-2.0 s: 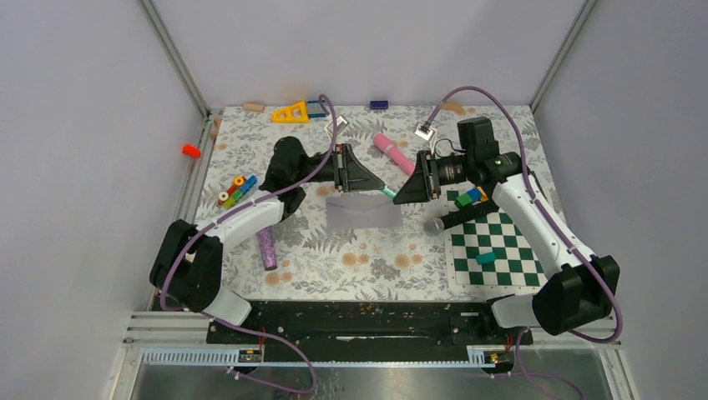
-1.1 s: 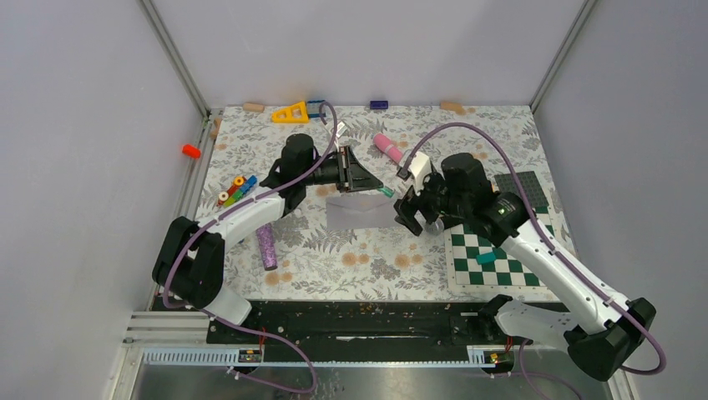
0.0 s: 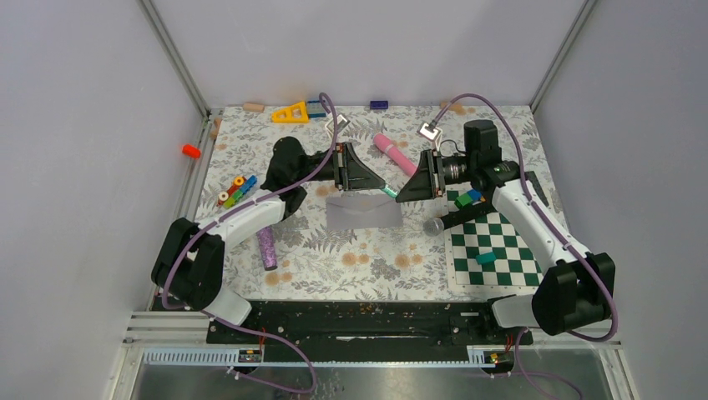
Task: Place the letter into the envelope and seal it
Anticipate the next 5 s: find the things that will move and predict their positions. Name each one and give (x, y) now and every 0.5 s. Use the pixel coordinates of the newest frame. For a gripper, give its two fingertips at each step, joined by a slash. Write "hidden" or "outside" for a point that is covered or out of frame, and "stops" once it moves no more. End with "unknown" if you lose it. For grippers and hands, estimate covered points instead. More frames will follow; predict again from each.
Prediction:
green and white glue stick: (388, 191) (391, 193) (388, 195) (386, 193) (386, 194) (384, 197) (387, 201) (386, 205) (386, 209) stops
robot's left gripper: (385, 182)/(385, 183) (386, 186)/(386, 185) (383, 187)/(385, 187) (383, 187)/(384, 187) (383, 188)/(384, 187) (379, 188)/(387, 185) (324, 140)/(342, 140) (288, 186)/(313, 197) (289, 204)/(310, 217) (294, 208)/(306, 216) (297, 210)/(305, 215)
robot's right gripper: (395, 199)/(395, 198) (397, 202)/(399, 200) (395, 216)/(408, 195) (388, 213)/(401, 192) (389, 203)/(393, 195) (388, 202)/(391, 197) (395, 209)/(397, 203) (395, 214)/(398, 209) (395, 219)/(398, 213) stops

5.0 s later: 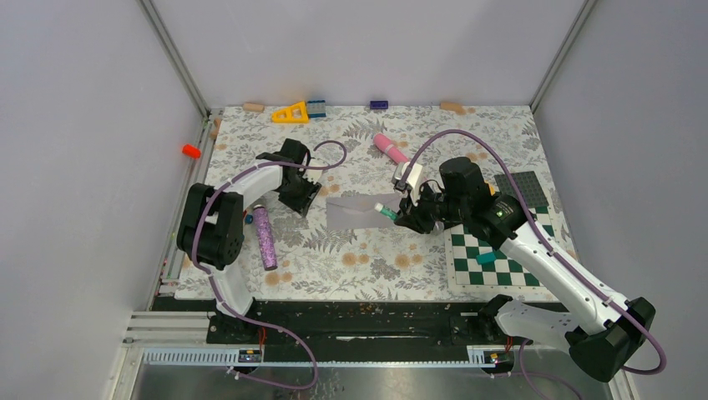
green and white glue stick: (386, 211) (385, 212) (384, 215) (383, 226) (382, 224) (379, 214) (377, 212) (377, 210) (376, 209) (376, 212) (377, 217)
small white glue cap: hidden hidden hidden (354, 192) (358, 200) (363, 200) (364, 199) (365, 200) (365, 200) (366, 204) (368, 209)
robot's left gripper: (297, 210)/(305, 215) (298, 211)/(303, 214) (304, 209)/(306, 211) (341, 175)/(343, 177) (356, 194)/(356, 195) (361, 196)/(361, 197) (362, 196)/(362, 197) (362, 197)/(362, 197) (363, 198)/(364, 198) (364, 201)/(364, 202) (365, 207)/(365, 208)
robot's right gripper: (395, 220)/(397, 215) (395, 221)/(397, 215) (394, 224)/(396, 218) (393, 236)/(394, 230) (391, 232)/(392, 226) (390, 220)/(392, 214) (385, 221)/(386, 216) (385, 218)/(387, 214) (385, 218)/(386, 213) (384, 222)/(386, 217) (386, 226)/(387, 222)

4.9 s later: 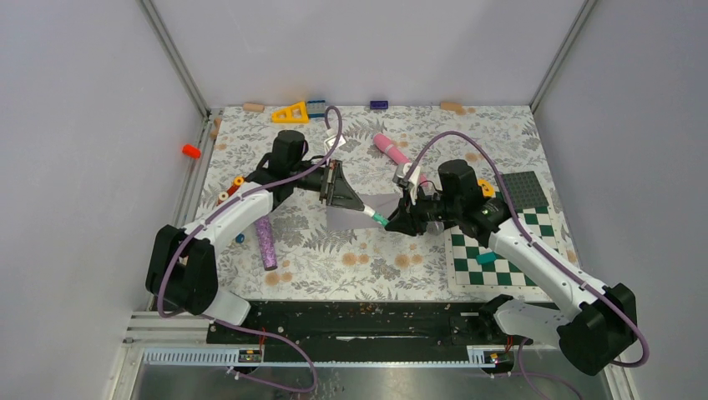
green and white glue stick: (377, 217) (379, 221) (380, 224) (381, 225) (381, 227) (383, 232) (368, 219) (317, 207) (290, 197) (287, 193) (285, 190)
small white glue cap: (367, 209) (370, 214) (372, 218) (374, 219) (374, 220) (373, 224) (358, 212) hidden hidden hidden hidden
robot's left gripper: (365, 206)/(365, 207) (367, 211)/(367, 212) (370, 215)/(370, 216) (373, 216)/(373, 217) (374, 216)/(374, 217) (374, 222)/(374, 223) (358, 208)/(359, 209) (312, 200)/(314, 202) (287, 190)/(290, 192) (285, 188)/(288, 190) (284, 185)/(287, 186)
robot's right gripper: (386, 226)/(387, 221) (388, 230)/(389, 225) (388, 231)/(390, 226) (387, 233)/(389, 228) (387, 234)/(389, 230) (382, 228)/(392, 208) (385, 222)/(399, 197) (391, 218)/(406, 192) stops

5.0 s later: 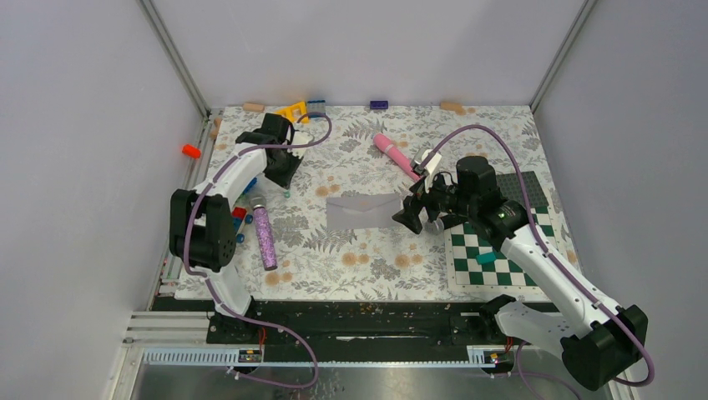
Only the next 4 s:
robot's left gripper: (284, 185)/(287, 186) (285, 185)/(288, 186) (285, 185)/(287, 186) (285, 185)/(288, 187) (283, 184)/(291, 188) (280, 183)/(292, 189) (269, 179)/(295, 191) (222, 162)/(256, 171) (209, 188)/(248, 196)
robot's right gripper: (393, 215)/(410, 190) (393, 215)/(410, 190) (393, 215)/(410, 190) (393, 216)/(409, 190) (393, 215)/(409, 190) (393, 216)/(409, 190) (393, 216)/(409, 190) (422, 192)/(450, 171) (481, 201)/(522, 190)

